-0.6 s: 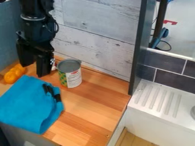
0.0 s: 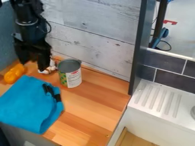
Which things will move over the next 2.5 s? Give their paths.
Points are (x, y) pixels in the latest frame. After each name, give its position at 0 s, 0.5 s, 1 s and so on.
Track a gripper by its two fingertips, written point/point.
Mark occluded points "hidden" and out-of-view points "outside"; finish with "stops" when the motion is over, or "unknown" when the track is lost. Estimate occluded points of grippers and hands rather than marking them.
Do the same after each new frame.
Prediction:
tin can with green and yellow label: (70, 73) (70, 73) (70, 73) (84, 75) (95, 78) (107, 81)
black robot gripper: (24, 63)/(42, 71) (25, 63)/(44, 68) (28, 62)/(44, 70) (48, 64)/(62, 72) (49, 67)/(64, 75) (51, 70)/(67, 78)

